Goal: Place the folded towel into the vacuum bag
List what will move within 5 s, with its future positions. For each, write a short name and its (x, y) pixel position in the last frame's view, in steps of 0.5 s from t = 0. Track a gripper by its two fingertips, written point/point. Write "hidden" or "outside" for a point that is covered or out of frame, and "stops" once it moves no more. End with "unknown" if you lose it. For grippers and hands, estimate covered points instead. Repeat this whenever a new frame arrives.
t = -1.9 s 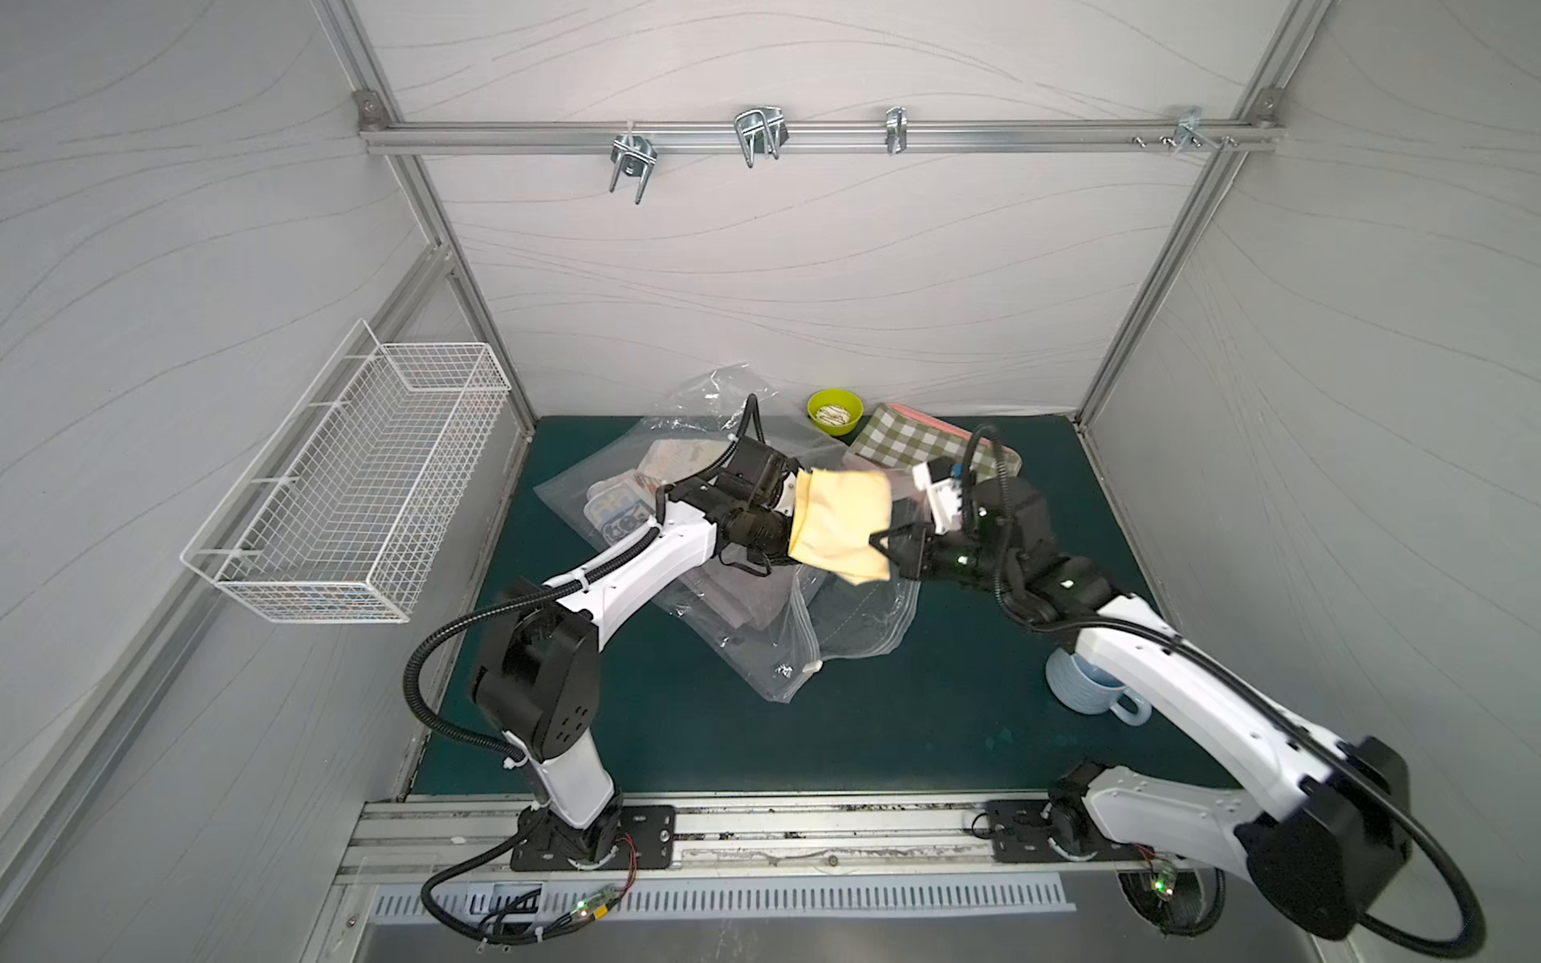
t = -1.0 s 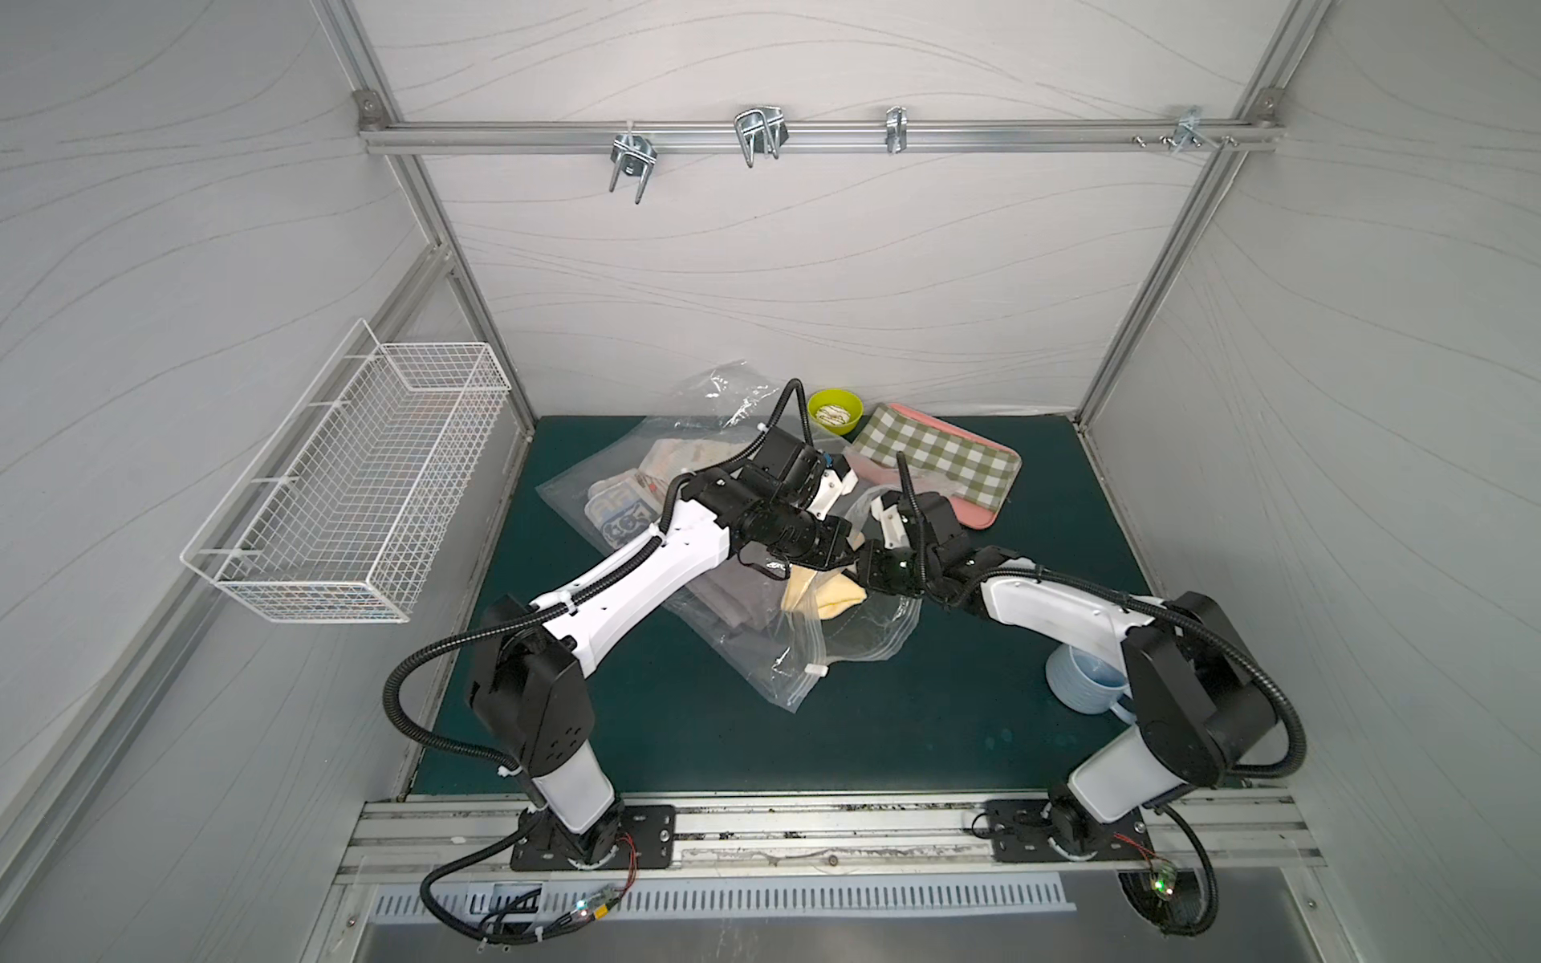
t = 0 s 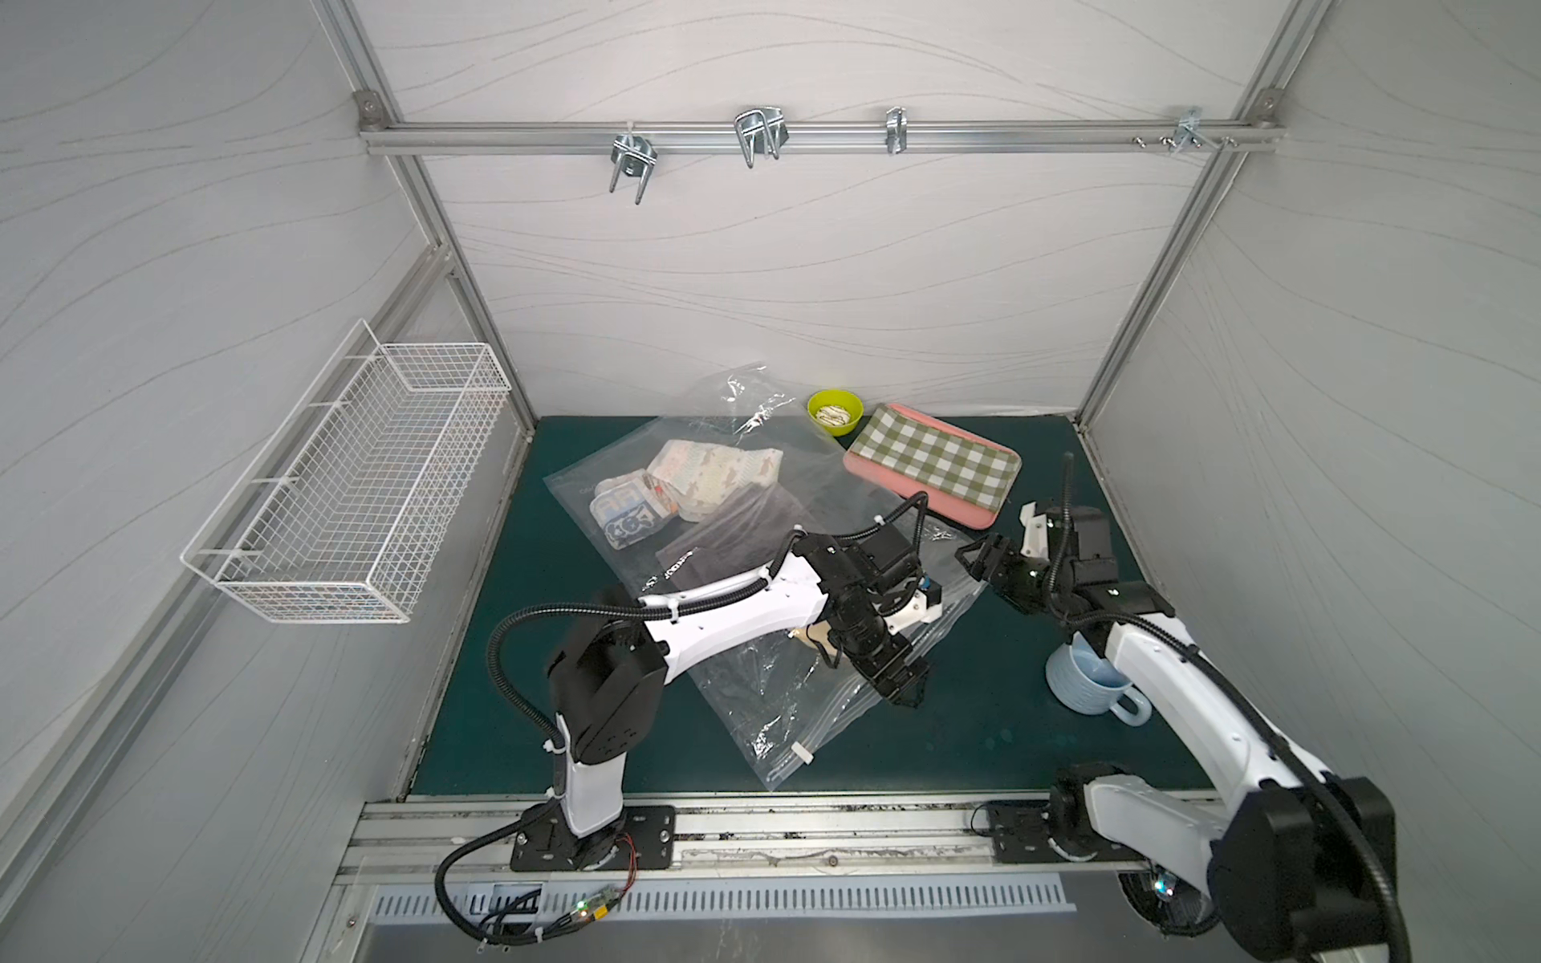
folded yellow towel: (833, 609) (835, 606) (838, 581) (850, 530) stops
clear plastic vacuum bag: (758, 561) (758, 561) (758, 543) (758, 503) stops
folded grey towel: (744, 554) (751, 554) (754, 538) (758, 502) stops
cream patterned towel: (713, 477) (712, 477) (705, 467) (693, 445) stops
small white slider clip: (802, 751) (802, 751) (823, 721) (860, 657) (860, 657) (859, 656) (852, 635) (855, 614) (861, 615) (866, 635) (869, 650)
left gripper: (927, 681)/(913, 705) (816, 622)/(807, 649) (784, 604)/(777, 630) (808, 550)/(801, 572) (802, 616)/(797, 642) (815, 635)/(806, 662) (812, 625)/(813, 656) (837, 622)/(833, 650) (858, 624)/(831, 647) (848, 618)/(821, 639) (840, 613)/(814, 633)
right gripper: (958, 551)/(966, 561) (951, 573)/(959, 581) (948, 555)/(955, 564) (930, 519)/(937, 528) (886, 604)/(902, 619) (861, 615)/(874, 629) (844, 595)/(852, 605) (845, 572)/(852, 582) (861, 571)/(870, 583) (875, 590)/(889, 608) (882, 609)/(898, 631)

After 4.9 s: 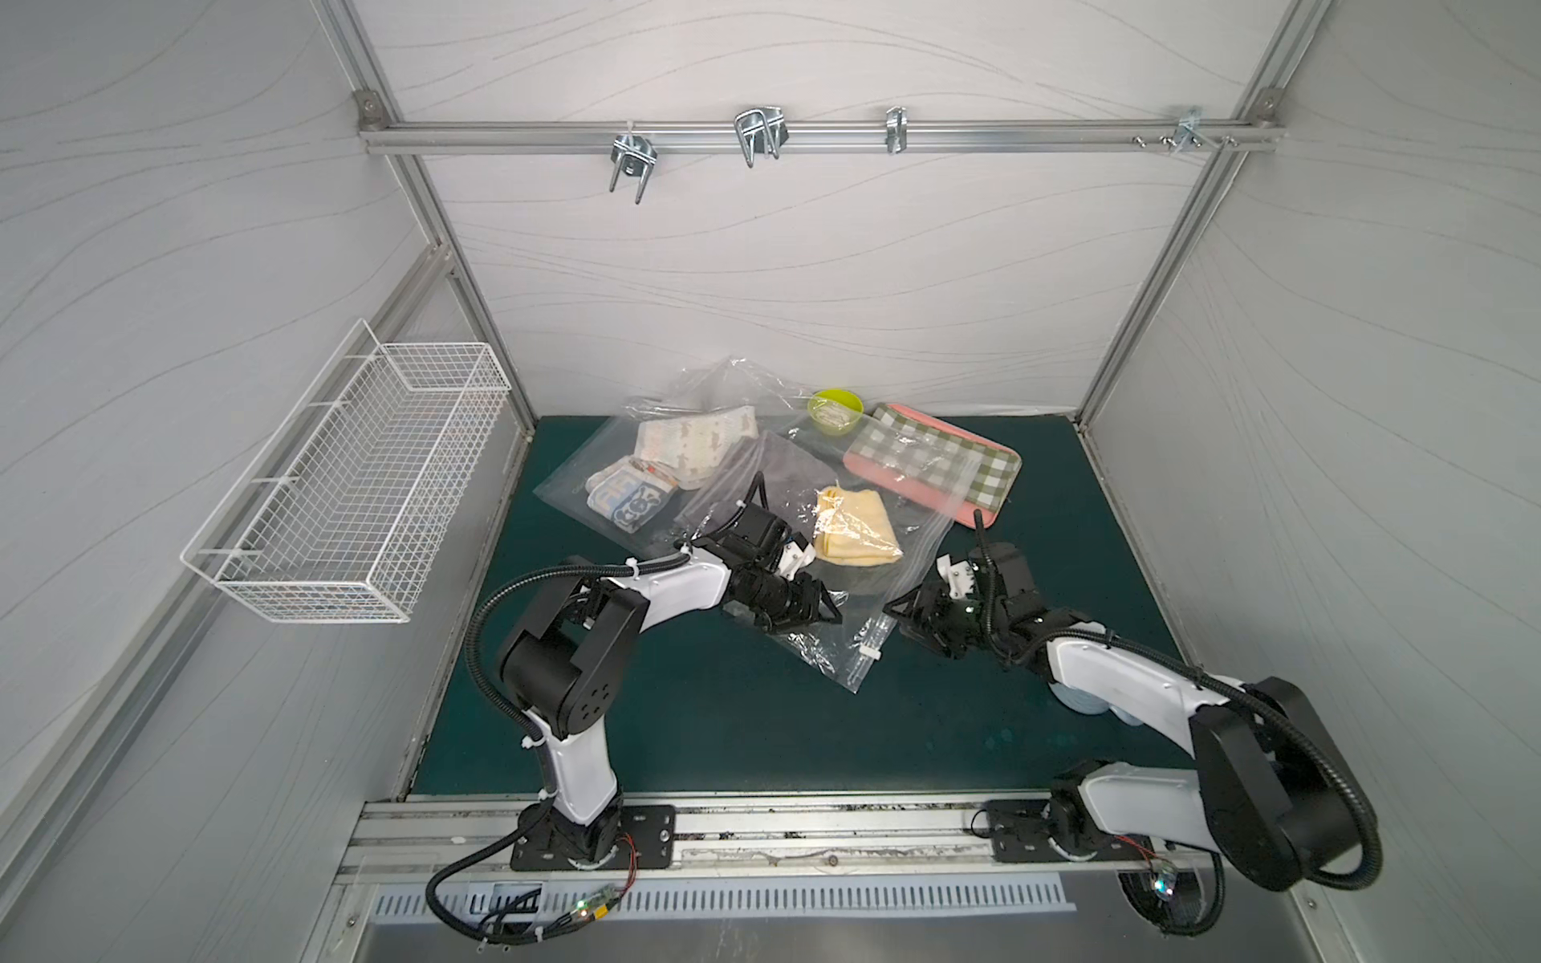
small white slider clip: (869, 650) (869, 650) (862, 643) (851, 605) (843, 564) (843, 572) (838, 581) (830, 599) (838, 586) stops
left gripper: (840, 614)/(814, 633) (838, 610)/(814, 631) (829, 609)/(805, 629) (832, 611)/(808, 628) (835, 591)/(827, 617) (840, 556)/(831, 576) (829, 566)/(820, 581) (823, 585)/(818, 592) (831, 574)/(826, 581) stops
right gripper: (886, 604)/(903, 626) (869, 623)/(884, 643) (852, 627)/(863, 639) (843, 588)/(851, 598) (838, 549)/(848, 565) (845, 560)/(857, 579) (844, 559)/(859, 580) (864, 563)/(879, 581) (847, 571)/(856, 584) (836, 573)/(843, 585) (831, 573)/(840, 585)

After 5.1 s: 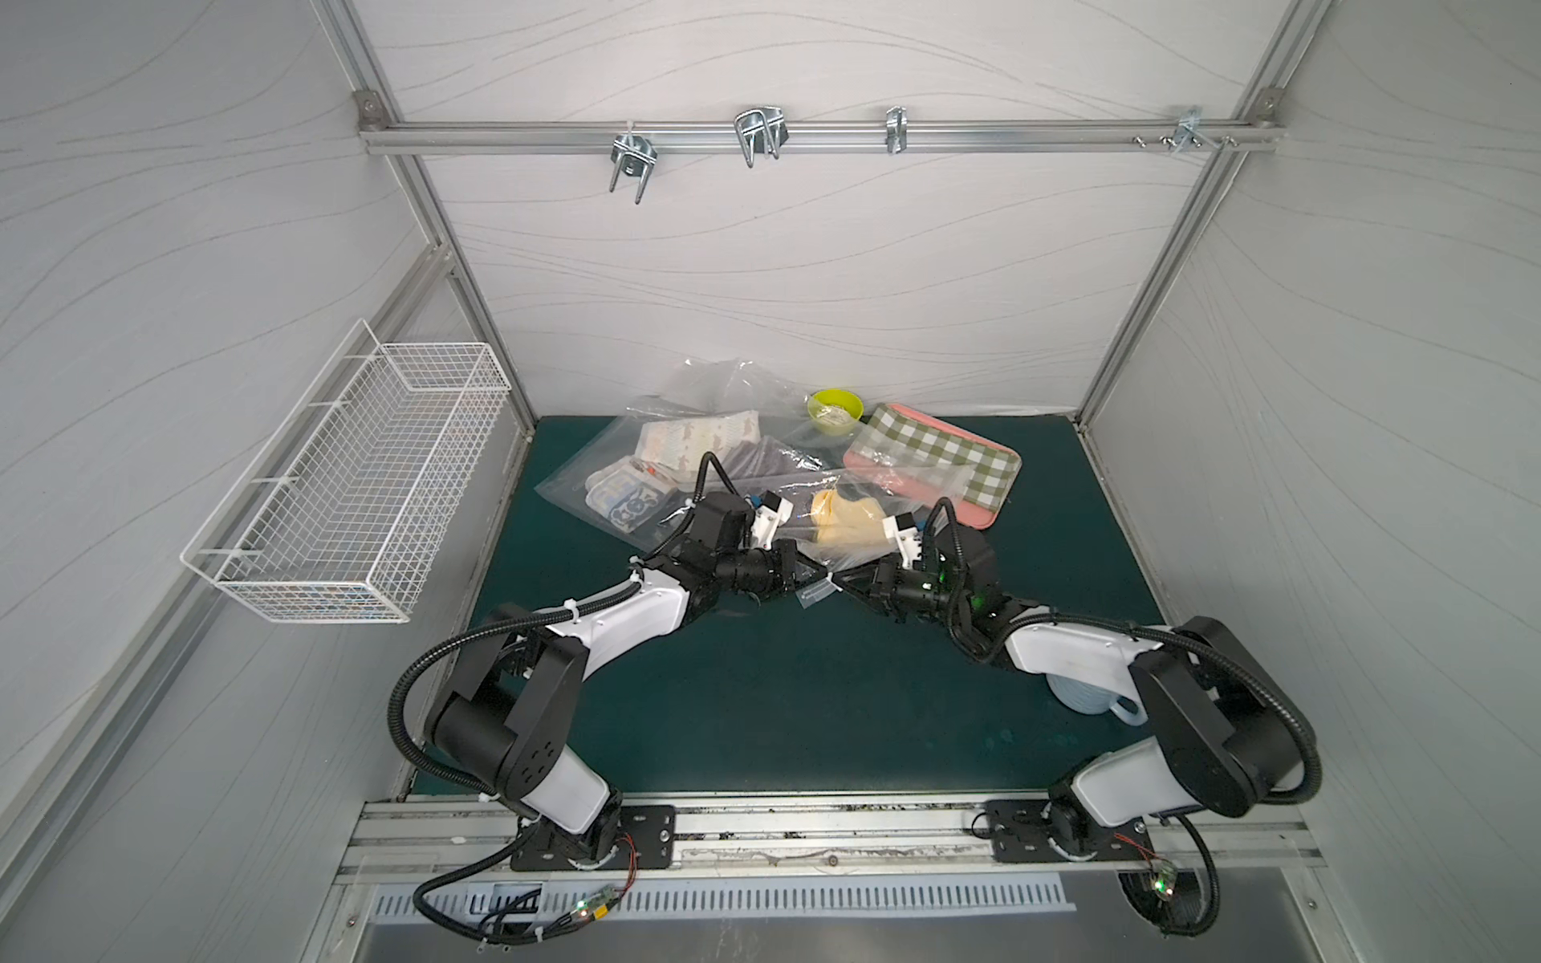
folded yellow towel: (848, 522) (852, 520) (850, 522) (850, 522) (849, 524) (847, 529) (843, 538) (836, 541) (834, 540) (826, 556) (829, 566)
small white slider clip: (836, 580) (847, 575) (846, 583) (844, 585) (844, 586) (848, 587) (865, 584) (880, 575) (901, 568) (937, 576) (960, 578)
left gripper: (828, 568)/(824, 575) (830, 575)/(825, 582) (829, 583)/(824, 590) (828, 585)/(824, 592) (829, 587)/(824, 594) (831, 592)/(826, 599) (829, 598)/(824, 605) (813, 586)/(809, 593) (776, 557)/(771, 564) (746, 551)/(742, 558) (736, 559)/(731, 566)
right gripper: (831, 573)/(840, 585) (849, 567)/(854, 577) (844, 573)/(851, 585) (840, 576)/(849, 587) (839, 579)/(848, 588) (844, 580)/(853, 590) (862, 578)/(869, 588) (878, 568)/(883, 578) (901, 560)/(906, 570) (939, 569)/(944, 579) (960, 573)/(965, 583)

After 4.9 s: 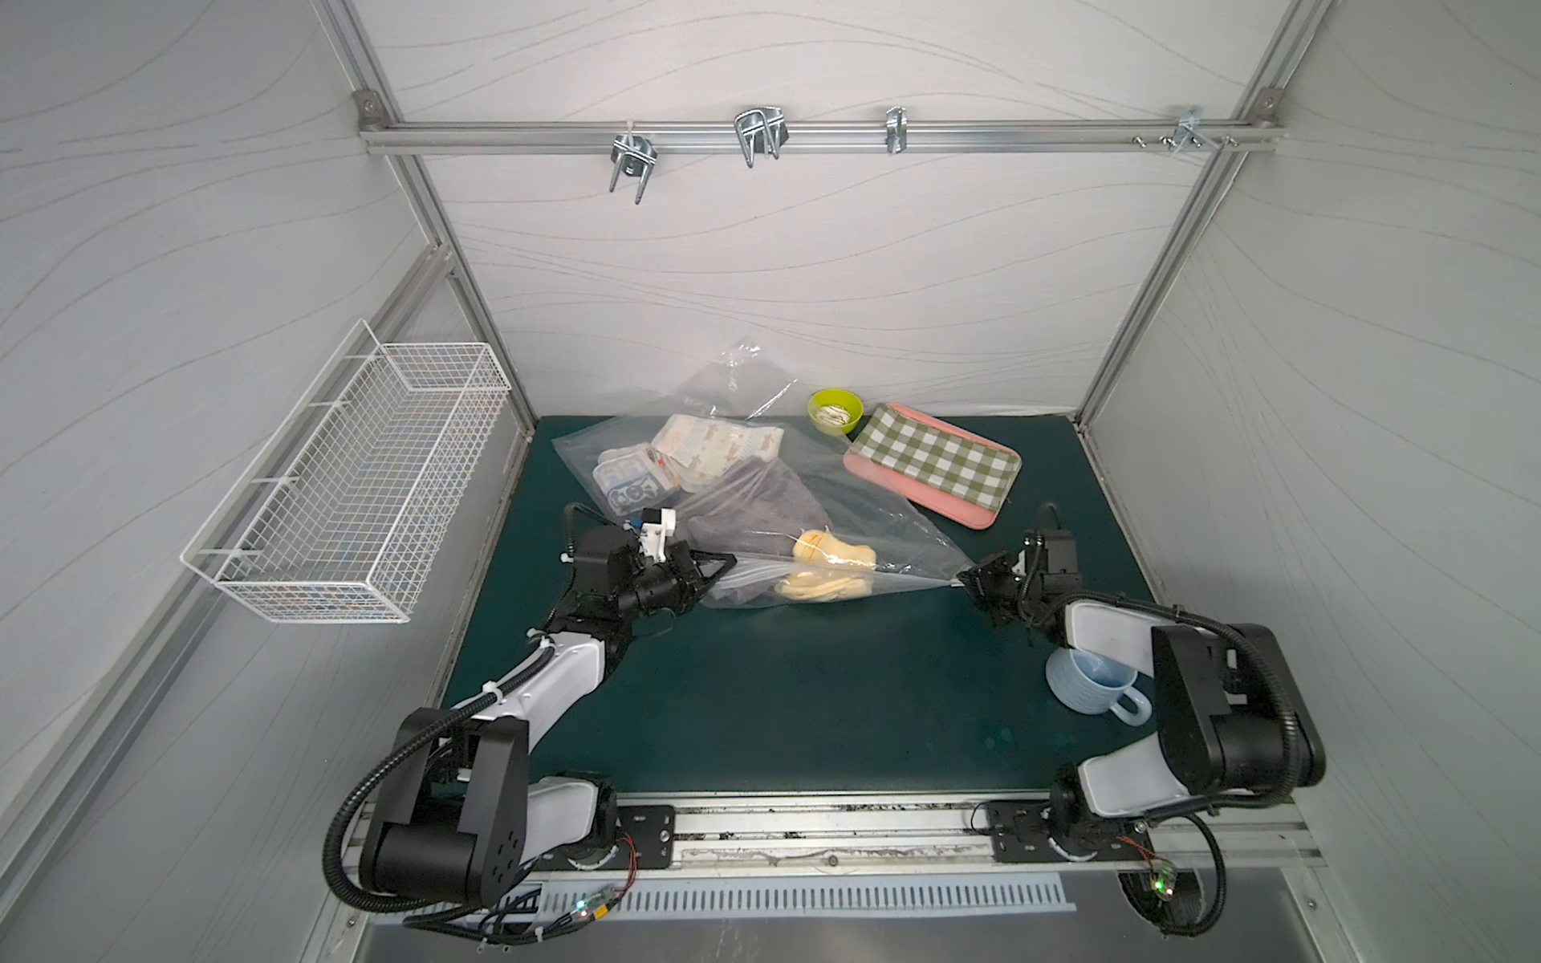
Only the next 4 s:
clear plastic vacuum bag: (751, 498) (754, 498) (756, 501) (760, 527) (761, 542) stops
left gripper: (737, 559)/(732, 566) (732, 561)/(727, 568) (677, 515)/(713, 527) (628, 549)/(648, 563) (613, 548)/(634, 567) (623, 548)/(647, 550) stops
right gripper: (958, 573)/(963, 583) (968, 573)/(973, 583) (1021, 542)/(1047, 527) (1003, 566)/(1021, 553) (978, 569)/(989, 549) stops

